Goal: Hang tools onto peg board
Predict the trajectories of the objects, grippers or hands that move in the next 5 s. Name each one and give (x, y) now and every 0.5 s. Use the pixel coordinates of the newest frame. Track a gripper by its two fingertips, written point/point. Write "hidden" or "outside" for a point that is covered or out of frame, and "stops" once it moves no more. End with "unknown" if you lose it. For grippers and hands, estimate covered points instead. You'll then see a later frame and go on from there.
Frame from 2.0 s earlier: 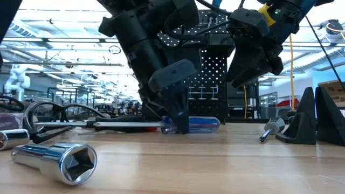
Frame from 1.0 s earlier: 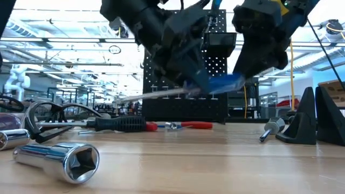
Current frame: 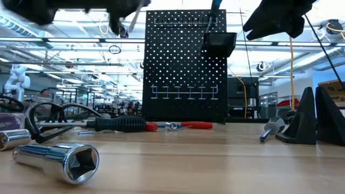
blue-handled screwdriver: (142, 3) (130, 37) (141, 12) (149, 2) (161, 1) (171, 5) (179, 8) (179, 12) (145, 40) (140, 49) (145, 55)
robot's left gripper: outside (134, 34)/(136, 28) (150, 6)/outside outside outside outside outside outside (145, 35)/(149, 32) (137, 43)/(141, 40) (145, 47)/(149, 44)
robot's right gripper: (243, 30)/(247, 38) (235, 33)/(240, 39) (172, 13)/(179, 23) outside/(156, 5) outside/(155, 5) (157, 11)/(157, 12) (173, 22)/(174, 23) (175, 17)/(180, 29) (216, 32)/(225, 39) (214, 35)/(224, 41) (208, 43)/(219, 48)

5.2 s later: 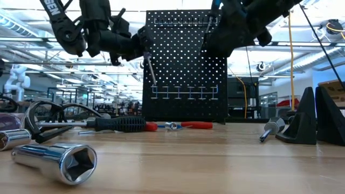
blue-handled screwdriver: (147, 57) (148, 63) (149, 69) (150, 76) (151, 82) stops
robot's left gripper: (147, 51)/(151, 49) (147, 57)/(151, 55) (149, 60)/(154, 59) (153, 68)/(157, 67) (149, 74)/(158, 72) (148, 74)/(160, 73) (143, 72)/(156, 72) (140, 70)/(149, 68) (151, 63)/(151, 63) (147, 63)/(147, 63) (149, 56)/(151, 54)

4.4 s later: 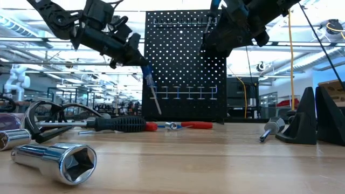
black ribbed-handle screwdriver: (100, 124) (100, 124) (100, 124) (100, 124) (100, 124) (100, 124) (100, 124) (101, 124) (111, 107) (136, 65) hidden
robot's left gripper: (148, 63)/(148, 63) (149, 57)/(150, 56) (140, 37)/(143, 31) (129, 50)/(126, 40) (119, 65)/(112, 56) (130, 93)/(126, 90) (129, 117)/(130, 116) (121, 134)/(121, 137) (120, 136)/(119, 138) (146, 89)/(146, 86) (167, 3)/outside
robot's right gripper: (206, 44)/(216, 49) (206, 44)/(216, 49) (206, 44)/(216, 50) (203, 41)/(209, 50) (195, 53)/(199, 61) (194, 53)/(198, 63) (194, 53)/(198, 63) (194, 53)/(198, 63) (194, 53)/(198, 63) (195, 53)/(199, 63) (198, 26)/(200, 38)

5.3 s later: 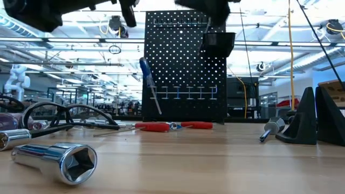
black ribbed-handle screwdriver: hidden hidden hidden (170, 1) (180, 7) (181, 11) (172, 22) (176, 37) (186, 50) (190, 53) (194, 55)
robot's left gripper: outside outside outside outside outside outside (175, 5)/outside (165, 28)/(171, 21) (186, 35)/(192, 30) (186, 44)/(191, 39) (186, 47)/(192, 42)
robot's right gripper: outside outside outside (166, 2)/(166, 3) (181, 28)/(181, 28) (181, 33)/(181, 33) (196, 33)/(198, 39) (239, 43)/(240, 46) (269, 62)/(269, 67) (274, 59)/(273, 64) (274, 57)/(273, 63)

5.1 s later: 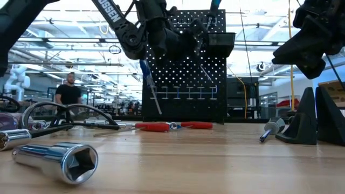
black ribbed-handle screwdriver: (195, 56) (202, 58) (202, 60) (203, 62) (206, 70) (208, 71) (210, 73) (211, 76) (211, 78) (212, 81) (212, 81)
robot's left gripper: (188, 50)/(193, 45) (194, 50)/(199, 46) (194, 51)/(200, 48) (197, 54)/(203, 50) (199, 61)/(205, 57) (204, 60)/(210, 57) (205, 60)/(212, 58) (204, 63)/(214, 60) (204, 64)/(219, 60) (211, 48)/(230, 46) (192, 16)/(209, 8)
robot's right gripper: (273, 55)/(272, 61) (274, 53)/(273, 59) (275, 53)/(274, 59) (275, 53)/(274, 59) (275, 53)/(274, 59) (275, 53)/(274, 59) (275, 53)/(274, 59) (275, 53)/(274, 59) (275, 53)/(274, 59) (277, 53)/(275, 59) (273, 45)/(272, 52)

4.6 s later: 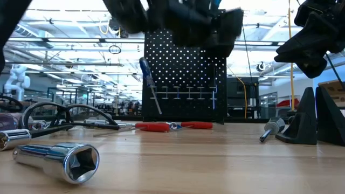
dark-handled driver: (321, 122) (321, 122) (321, 122) (321, 122) (321, 122) (320, 122) (319, 122) (306, 89) (281, 43) (260, 4) (262, 1)
robot's left gripper: (215, 37)/(235, 34) (180, 16)/(194, 8) (133, 44)/(141, 25) (143, 15)/outside (145, 16)/outside (148, 19)/outside (148, 19)/outside (154, 24)/outside (190, 27)/outside outside outside
robot's right gripper: (277, 53)/(275, 59) (270, 39)/(268, 47) (263, 46)/(262, 53) (307, 60)/(309, 63) (334, 109)/(341, 109) (325, 128)/(332, 127) (329, 137)/(332, 136) (305, 97)/(308, 97) (248, 17)/(249, 24) outside outside

